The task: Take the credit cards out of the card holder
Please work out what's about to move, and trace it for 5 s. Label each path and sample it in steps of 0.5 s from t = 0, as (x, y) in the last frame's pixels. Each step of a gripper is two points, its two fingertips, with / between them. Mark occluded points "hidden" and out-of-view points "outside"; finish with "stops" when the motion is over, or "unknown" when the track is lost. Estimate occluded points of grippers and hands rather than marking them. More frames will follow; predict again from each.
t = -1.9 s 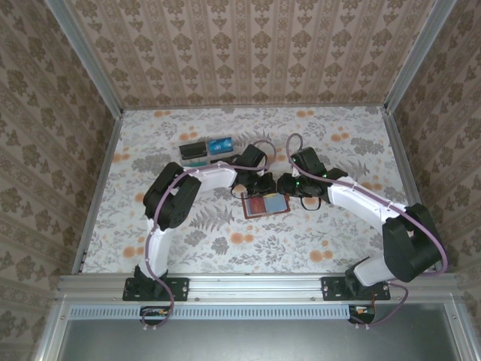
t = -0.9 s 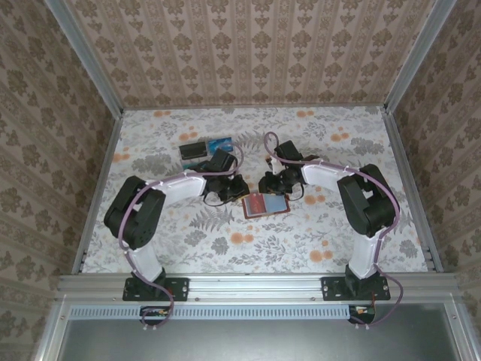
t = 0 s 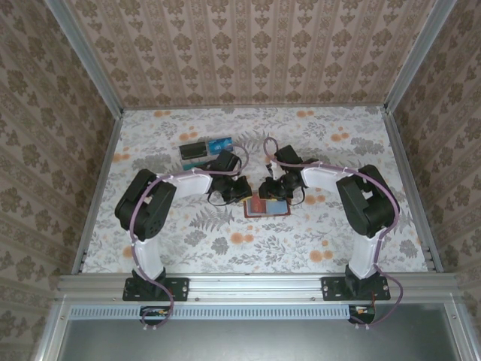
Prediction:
red credit card: (258, 203) (258, 203) (258, 203) (259, 203) (258, 203) (258, 201) (262, 201) stops
robot's left gripper: (248, 198)/(249, 197) (248, 197)/(251, 196) (247, 192)/(252, 190) (248, 199)/(253, 196) (252, 200)/(255, 199) (249, 197)/(250, 197) (257, 195)/(265, 192) (260, 192)/(269, 189) (256, 196)/(263, 193) (255, 200)/(261, 197) (256, 201)/(262, 198)
robot's right gripper: (261, 198)/(267, 199) (261, 200)/(266, 200) (262, 200)/(267, 201) (262, 200)/(267, 200) (262, 200)/(267, 200) (260, 192)/(271, 194) (274, 185)/(285, 188) (280, 183)/(289, 186) (274, 195)/(277, 196) (273, 200)/(277, 201) (271, 200)/(275, 201)

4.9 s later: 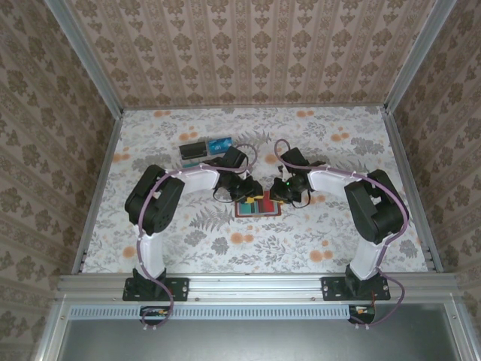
red credit card: (266, 202) (266, 201) (265, 201) (264, 200) (262, 200) (262, 200) (262, 201) (260, 199) (254, 196) (247, 192) (245, 183)
robot's left gripper: (256, 201)/(262, 198) (257, 200)/(263, 197) (257, 199)/(260, 197) (257, 198)/(258, 197) (254, 198)/(254, 197) (253, 197)/(254, 197) (256, 199)/(257, 198) (255, 198)/(256, 197) (254, 196)/(255, 196) (246, 195)/(246, 195) (238, 182)/(238, 182)
robot's right gripper: (271, 200)/(275, 201) (271, 200)/(274, 201) (271, 200)/(274, 201) (271, 200)/(274, 201) (270, 199)/(274, 200) (270, 196)/(274, 197) (266, 196)/(270, 198) (267, 200)/(271, 201) (268, 200)/(272, 201) (267, 199)/(271, 200) (250, 170)/(261, 176)

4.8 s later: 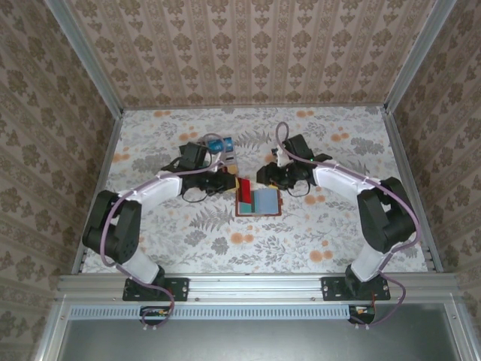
red credit card: (243, 190) (246, 174) (246, 161) (245, 155) (233, 154) (213, 158) (206, 168) (198, 178) stops
robot's left gripper: (238, 187)/(238, 187) (237, 168)/(237, 168) (238, 160)/(238, 160) (241, 156)/(242, 154) (233, 157)/(234, 157) (206, 154)/(206, 154) (204, 174)/(204, 174) (199, 173)/(199, 173) (197, 175)/(197, 175) (198, 173)/(198, 173) (196, 171)/(197, 174)
robot's right gripper: (257, 182)/(266, 185) (246, 163)/(253, 170) (248, 160)/(248, 160) (247, 152)/(247, 153) (250, 160)/(257, 168) (260, 171)/(279, 179) (264, 172)/(283, 179) (265, 172)/(284, 179) stops

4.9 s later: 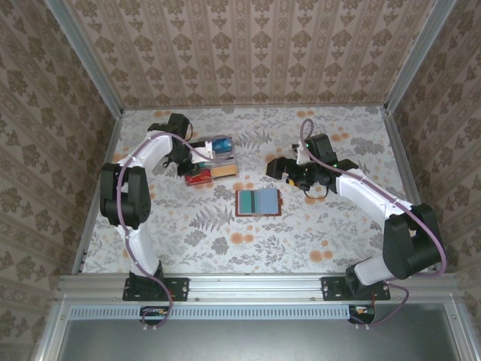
robot's left gripper: (197, 172)/(198, 174) (197, 166)/(198, 173) (187, 137)/(199, 147) (164, 153)/(184, 150) (195, 173)/(207, 169) (236, 194)/(241, 192) (239, 201)/(241, 200) stops
robot's right gripper: (267, 173)/(286, 182) (267, 173)/(286, 182) (252, 190)/(271, 192) (249, 201)/(260, 202) (248, 198)/(256, 200) (252, 199)/(258, 200) (256, 200)/(259, 201) (257, 200)/(259, 201) (256, 199)/(258, 200) stops

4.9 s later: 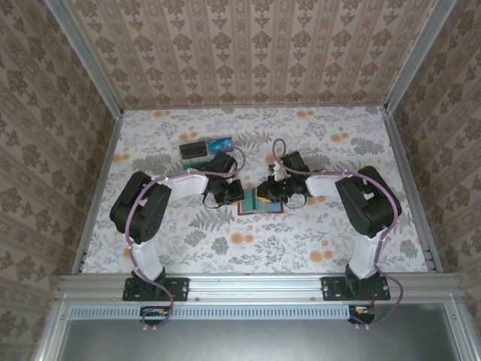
teal credit card: (250, 199) (258, 197) (266, 194) (269, 186) (263, 171) (259, 165) (242, 163) (209, 156) (200, 160) (195, 162) (195, 161)
robot's left gripper: (240, 201)/(242, 201) (240, 201)/(242, 201) (240, 202)/(243, 201) (240, 188)/(250, 183) (254, 170)/(261, 162) (258, 164)/(259, 162) (244, 160)/(244, 160) (207, 154)/(207, 154) (197, 153)/(197, 153) (195, 160)/(195, 160) (197, 162)/(197, 162)
robot's right gripper: (255, 197)/(257, 198) (256, 198)/(257, 198) (270, 197)/(271, 197) (275, 187)/(276, 187) (269, 166)/(269, 167) (268, 163)/(269, 164) (267, 165)/(276, 175) (269, 172)/(282, 183) (271, 178)/(285, 188) (265, 177)/(281, 186) (261, 176)/(277, 184)

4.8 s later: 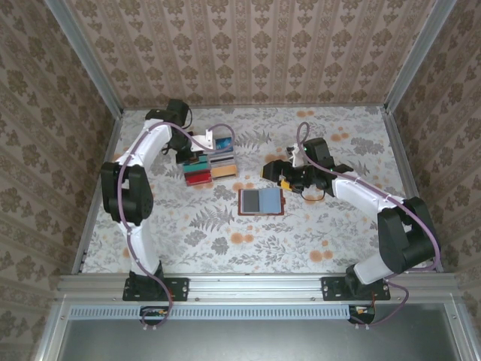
robot's left gripper: (197, 161)/(197, 161) (198, 163)/(198, 163) (197, 165)/(197, 170) (196, 153)/(197, 160) (194, 136)/(203, 148) (193, 147)/(211, 154) (191, 164)/(216, 165) (219, 187)/(233, 183) (238, 196)/(244, 193) (242, 201)/(248, 197) (242, 202)/(247, 199)
robot's right gripper: (261, 176)/(277, 184) (261, 176)/(277, 185) (261, 176)/(278, 185) (259, 178)/(276, 187) (247, 195)/(268, 196) (254, 206)/(272, 202) (259, 206)/(271, 203) (261, 205)/(272, 203) stops

